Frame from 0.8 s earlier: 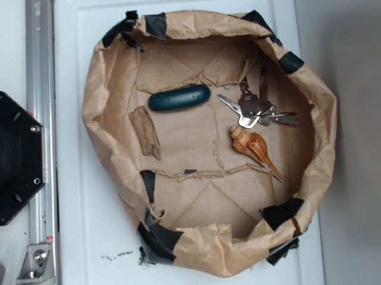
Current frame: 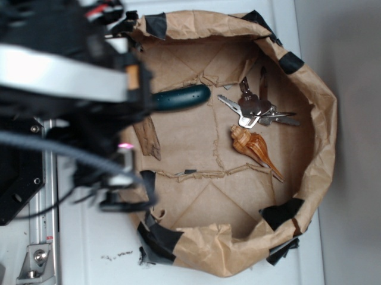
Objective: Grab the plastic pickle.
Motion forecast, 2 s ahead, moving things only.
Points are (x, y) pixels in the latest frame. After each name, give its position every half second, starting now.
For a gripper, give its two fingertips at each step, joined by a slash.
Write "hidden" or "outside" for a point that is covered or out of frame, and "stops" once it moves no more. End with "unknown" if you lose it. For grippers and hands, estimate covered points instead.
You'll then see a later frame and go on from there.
dark green plastic pickle: (179, 98) hidden (185, 100) (186, 103) (177, 114)
black robot gripper: (126, 159)/(120, 48) (166, 147)/(163, 65) (185, 130)/(183, 74) (191, 119)/(188, 88) (183, 129)/(180, 99)

